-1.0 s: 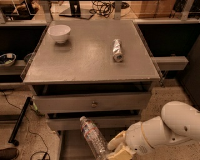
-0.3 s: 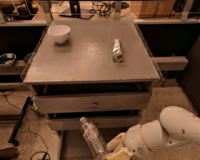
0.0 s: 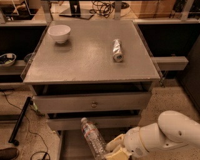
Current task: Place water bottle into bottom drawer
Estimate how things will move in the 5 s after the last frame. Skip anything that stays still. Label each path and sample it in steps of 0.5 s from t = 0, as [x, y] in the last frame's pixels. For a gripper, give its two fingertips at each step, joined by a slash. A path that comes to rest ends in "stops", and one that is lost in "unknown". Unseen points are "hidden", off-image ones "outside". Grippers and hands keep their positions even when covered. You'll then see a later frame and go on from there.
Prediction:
clear plastic water bottle: [95, 142] [96, 142] [97, 142] [99, 141] [99, 142] [99, 145] [100, 149] [100, 150] [101, 152] [101, 152] [99, 150]
robot gripper with yellow fingers: [106, 148]/[104, 157] [107, 149]/[105, 157] [107, 150]/[106, 158] [108, 151]/[107, 156] [108, 153]/[107, 158] [108, 155]/[106, 159] [108, 159]/[107, 159] [108, 159]/[107, 159] [109, 159]/[108, 159] [109, 159]/[108, 159] [107, 159]/[105, 159]

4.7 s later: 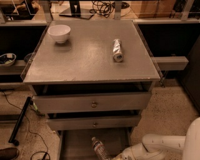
clear plastic water bottle: [102, 152] [97, 150] [96, 150] [96, 150] [96, 151] [96, 151] stops
robot gripper with yellow fingers: [109, 159]/[108, 159] [105, 159]/[104, 159] [104, 158]/[102, 159] [104, 157]/[102, 159] [104, 156]/[102, 159] [104, 157]/[102, 159] [103, 157]/[101, 159] [104, 158]/[102, 159] stops

